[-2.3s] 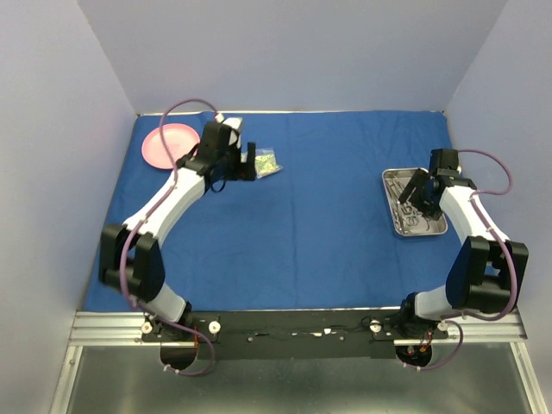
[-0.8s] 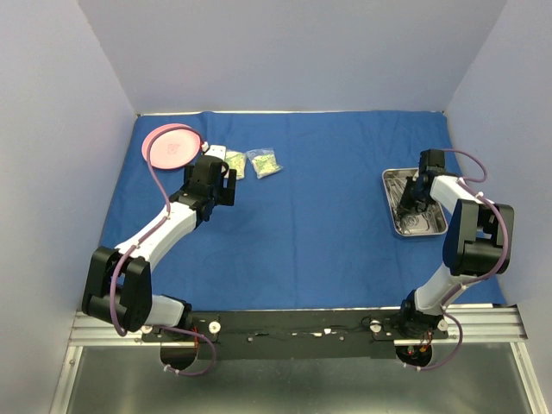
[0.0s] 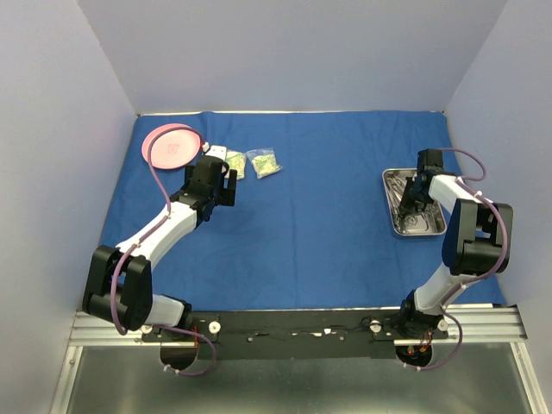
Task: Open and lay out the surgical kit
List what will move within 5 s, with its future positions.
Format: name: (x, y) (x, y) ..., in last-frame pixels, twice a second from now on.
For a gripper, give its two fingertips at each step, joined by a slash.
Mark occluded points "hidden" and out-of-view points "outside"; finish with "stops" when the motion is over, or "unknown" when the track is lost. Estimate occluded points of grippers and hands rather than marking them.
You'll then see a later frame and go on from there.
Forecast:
steel surgical scissors: (405, 211) (405, 214) (406, 216) (386, 202) (365, 190) (349, 182) stops
robot's right gripper: (401, 213)/(405, 214) (403, 215)/(403, 215) (409, 208)/(409, 208) (389, 186)/(389, 186) (359, 191)/(359, 191) (348, 174)/(348, 174) (344, 174)/(354, 174) (384, 159)/(395, 159) (409, 189)/(417, 189) (405, 197)/(411, 197) (405, 198)/(409, 199)

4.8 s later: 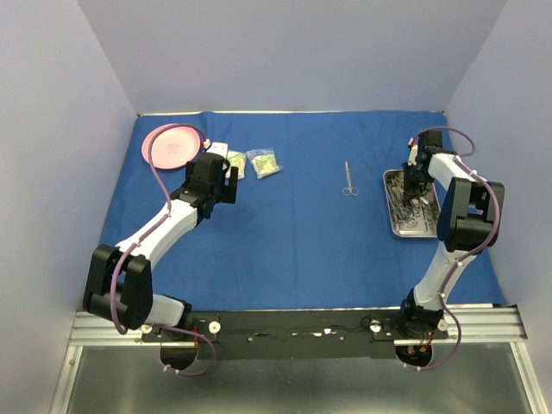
steel surgical scissors: (407, 204) (407, 204) (406, 204) (406, 206) (393, 197) (373, 185) (342, 184) (331, 183) stops
robot's right gripper: (405, 198)/(410, 199) (404, 199)/(407, 199) (402, 199)/(405, 199) (407, 203)/(407, 203) (410, 199)/(410, 199) (367, 179)/(367, 179) (333, 179)/(334, 179) (331, 184)/(331, 184) stops

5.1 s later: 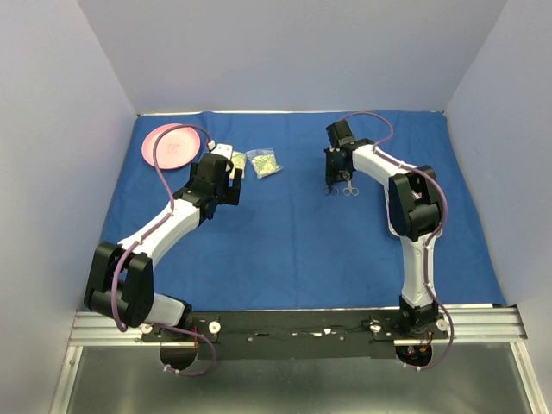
steel tweezers: hidden (399, 197) (399, 197) (399, 197) (399, 198) (397, 194) (367, 214) (357, 225) (346, 218) (333, 204) (320, 190)
robot's left gripper: (204, 188)/(232, 192) (204, 188)/(232, 192) (204, 187)/(232, 191) (204, 187)/(232, 191) (204, 187)/(232, 191) (205, 189)/(232, 193) (203, 189)/(231, 194) (202, 190)/(229, 194) (245, 189)/(272, 191) (303, 205)/(323, 209) (320, 200)/(332, 202)
robot's right gripper: (327, 182)/(331, 182) (329, 167)/(344, 167) (392, 178)/(406, 182) (401, 193)/(407, 195) (403, 197)/(403, 197) (407, 183)/(407, 183) (369, 216)/(369, 216) (358, 224)/(358, 224) (351, 217)/(351, 217) (327, 196)/(327, 196) (319, 188)/(319, 188)

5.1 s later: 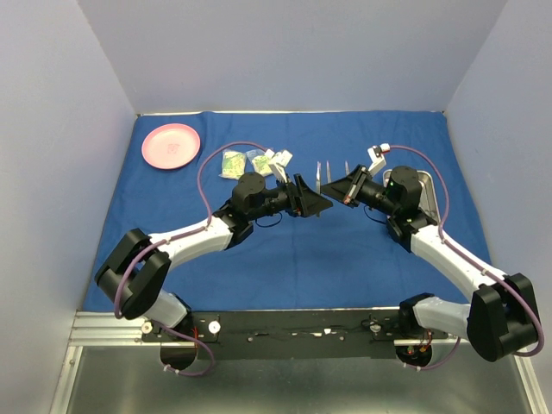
steel tweezers: (318, 188) (321, 187) (323, 186) hidden hidden hidden hidden hidden (202, 217) stops
robot's left gripper: (322, 200)/(332, 202) (326, 205)/(329, 205) (323, 205)/(323, 205) (263, 205)/(263, 205) (221, 221)/(221, 221) (203, 224)/(203, 224) (197, 228)/(202, 227) (187, 224)/(201, 222) (159, 203)/(190, 194) (172, 210)/(203, 206) (172, 206)/(203, 203)
robot's right gripper: (319, 188)/(319, 188) (322, 185)/(322, 185) (322, 187)/(325, 189) (329, 203)/(344, 205) (336, 207)/(355, 208) (337, 208)/(356, 209) (338, 209)/(357, 209) (341, 209)/(361, 209) (364, 191)/(393, 196) (412, 176)/(435, 184) (407, 177)/(418, 178)

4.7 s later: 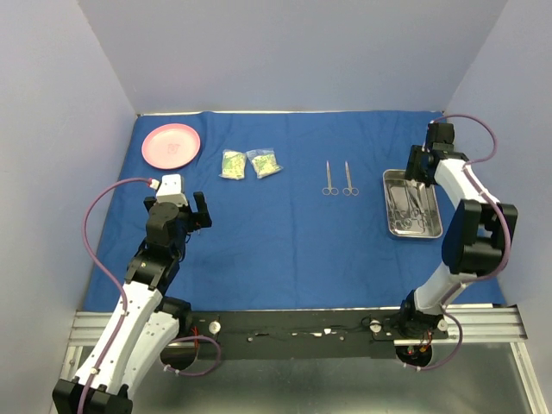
steel tweezers: (417, 197) (417, 197) (416, 193) (417, 183) (377, 179) (343, 174) (335, 173) (327, 171) (288, 180) hidden hidden
robot's left gripper: (173, 206)/(204, 203) (173, 207)/(204, 204) (174, 207)/(205, 204) (184, 205)/(214, 203) (237, 194)/(263, 196) (301, 186)/(321, 193) (334, 193)/(345, 197) (342, 193)/(342, 193) (288, 197)/(288, 197) (226, 221)/(226, 221) (216, 231)/(216, 231)
robot's right gripper: (410, 178)/(428, 181) (408, 180)/(416, 181) (408, 185)/(408, 185) (418, 166)/(418, 166) (377, 167)/(377, 167) (348, 155)/(348, 155) (346, 153)/(346, 153) (343, 157)/(343, 156) (338, 174)/(349, 173) (350, 191)/(370, 193) (351, 194)/(371, 195)

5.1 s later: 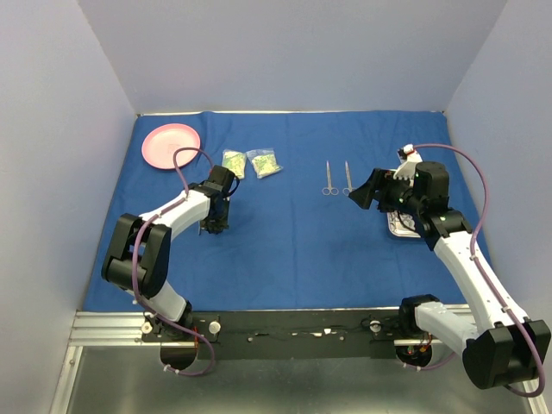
steel ring-handled forceps: hidden hidden hidden hidden hidden (423, 207) (423, 207) (423, 207) (423, 205) (423, 199) (386, 199)
robot's left gripper: (216, 231)/(216, 231) (216, 230)/(216, 230) (214, 229)/(218, 229) (198, 205)/(218, 203) (173, 205)/(204, 200) (174, 203)/(205, 199) (176, 199)/(207, 197) stops
robot's right gripper: (350, 194)/(371, 195) (350, 195)/(371, 196) (350, 195)/(371, 196) (354, 196)/(376, 198) (378, 186)/(407, 193) (413, 196)/(436, 207) (419, 201)/(427, 203) (417, 203)/(421, 205) (417, 201)/(418, 201) (422, 195)/(422, 195) (394, 189)/(394, 189)

